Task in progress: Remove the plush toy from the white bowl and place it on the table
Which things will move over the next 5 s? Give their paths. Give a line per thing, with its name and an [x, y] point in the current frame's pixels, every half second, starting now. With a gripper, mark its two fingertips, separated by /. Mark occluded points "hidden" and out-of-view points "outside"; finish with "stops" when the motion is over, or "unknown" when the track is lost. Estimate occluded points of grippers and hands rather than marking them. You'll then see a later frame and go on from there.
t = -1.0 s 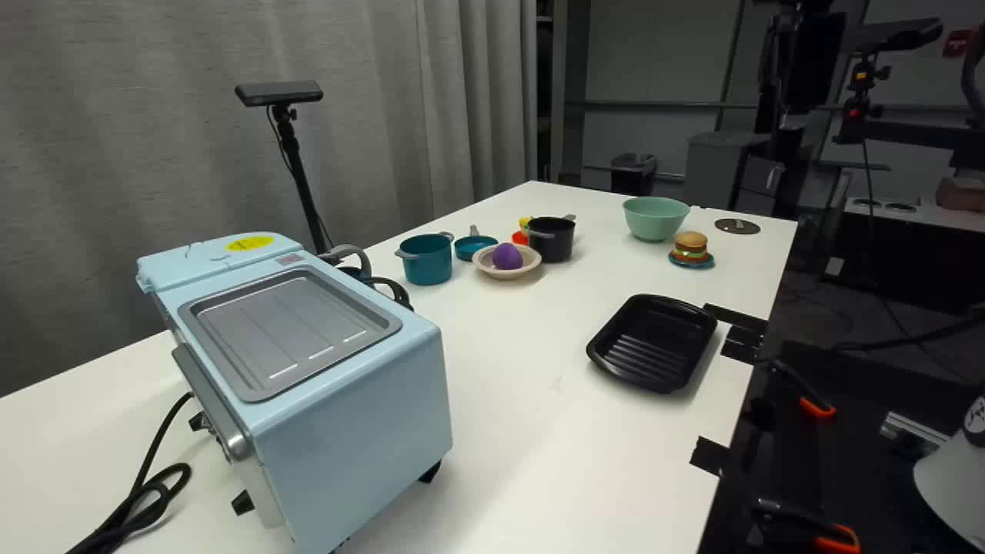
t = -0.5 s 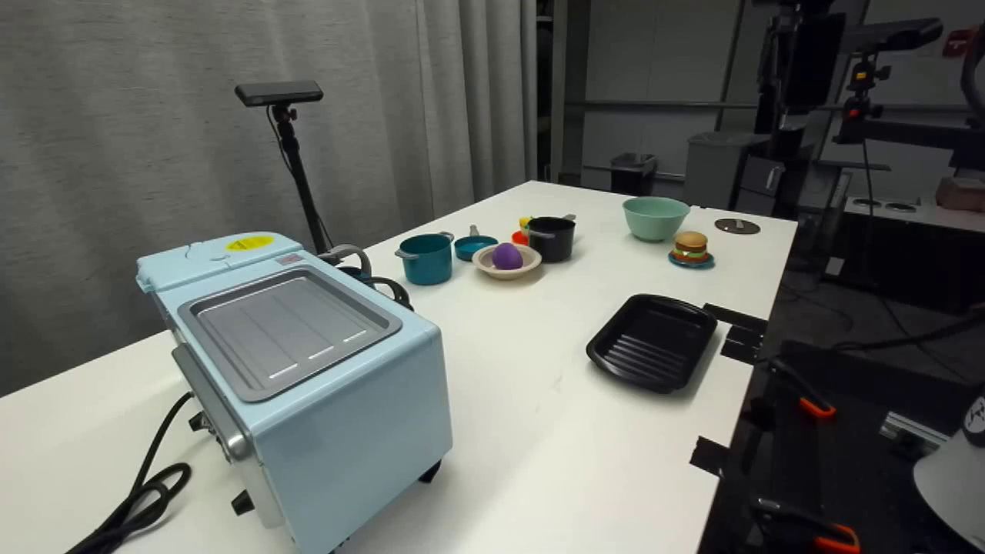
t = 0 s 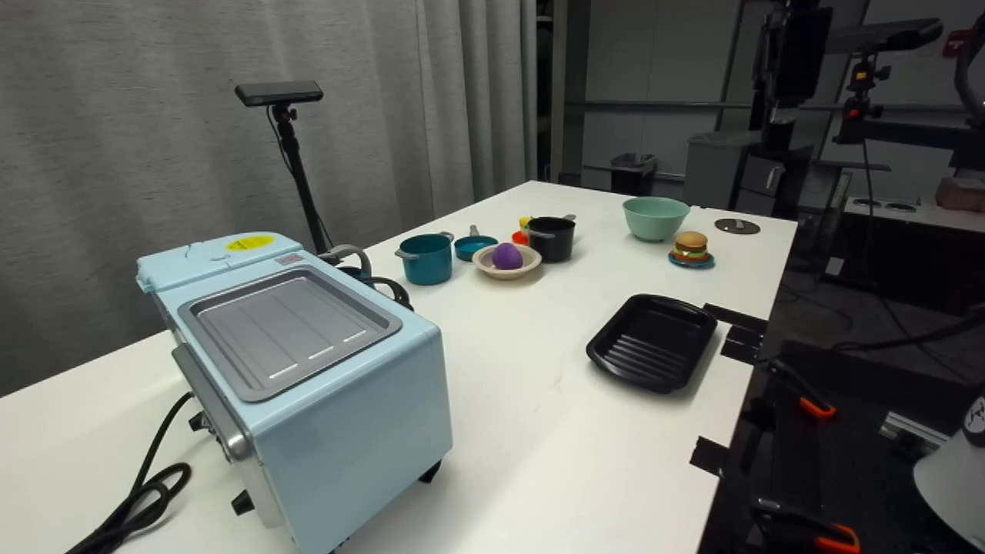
purple plush toy: [508, 257] [508, 257] [508, 257] [508, 257] [508, 257] [508, 257] [508, 257] [508, 257] [503, 250] [469, 216] [471, 194]
gripper: [760, 127]/[771, 148] [695, 112]/[687, 123] [601, 138]/[576, 146] [560, 172]/[530, 179] [545, 208]/[514, 217] [530, 230]/[499, 240] [521, 245]/[490, 255] [524, 249]/[501, 257] [510, 248]/[501, 251] [474, 211]/[467, 212] [472, 160]/[465, 161]

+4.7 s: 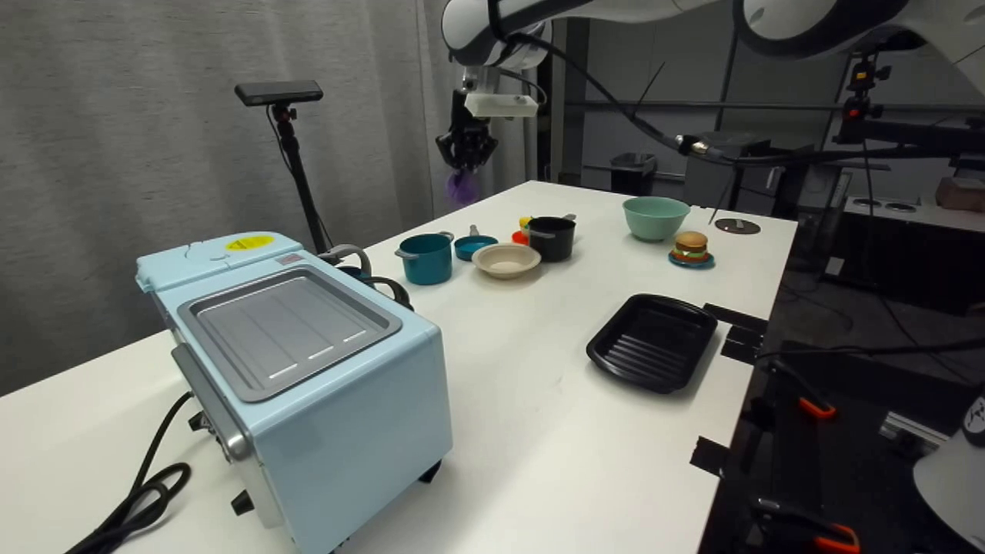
purple plush toy: [463, 185] [478, 202] [499, 230] [529, 282] [545, 312] [559, 315] [568, 316] stops
gripper: [469, 183]/[462, 184] [475, 163]/[468, 164] [506, 230]/[500, 232] [535, 279]/[529, 281] [550, 309]/[545, 313] [562, 308]/[553, 314] [585, 284]/[562, 299] [592, 240]/[564, 253] [597, 224]/[569, 236] stops

